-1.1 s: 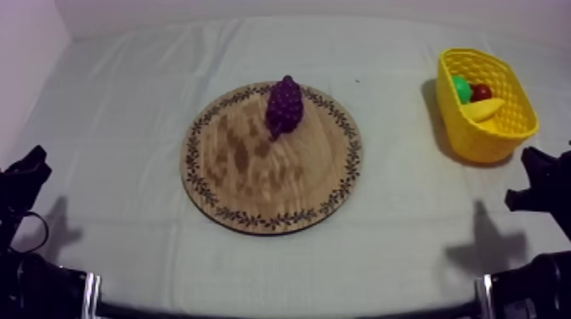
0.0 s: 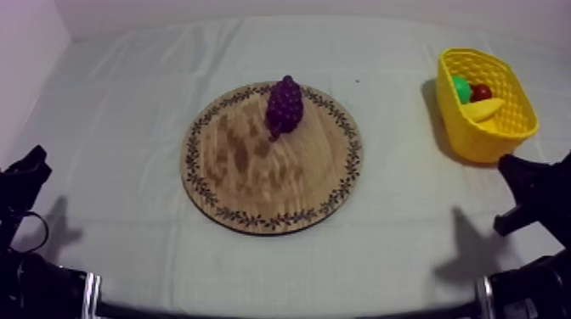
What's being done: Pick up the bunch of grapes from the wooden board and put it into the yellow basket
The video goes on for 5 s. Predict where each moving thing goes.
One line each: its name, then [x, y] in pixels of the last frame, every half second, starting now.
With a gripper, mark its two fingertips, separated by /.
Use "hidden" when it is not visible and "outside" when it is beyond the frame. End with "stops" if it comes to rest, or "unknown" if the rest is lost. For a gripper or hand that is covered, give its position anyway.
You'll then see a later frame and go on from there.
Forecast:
robot's right gripper: [505, 163]/[505, 163] [488, 148]/[488, 148] [453, 61]/[454, 61] [372, 8]/[373, 8] [318, 13]/[319, 12] [303, 29]/[327, 27] [286, 41]/[341, 34] [275, 88]/[329, 76] [264, 106]/[318, 93] [263, 110]/[315, 98] [265, 110]/[309, 100]

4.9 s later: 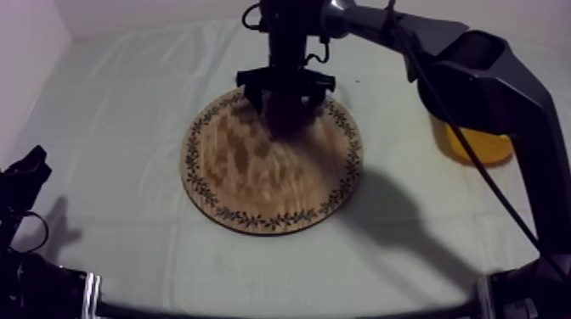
purple bunch of grapes: [285, 107] [285, 104] [284, 87] [296, 53] [351, 29] [445, 27] [501, 46] [498, 85] [490, 126] stops
robot's right gripper: [264, 112]/[312, 101] [270, 109]/[306, 101] [265, 91]/[304, 81] [272, 44]/[314, 33] [322, 30]/[363, 20] [426, 23]/[463, 18] [487, 39]/[521, 38] [475, 77]/[511, 75] [474, 73]/[519, 70] [497, 48]/[541, 53] [516, 88]/[547, 87]

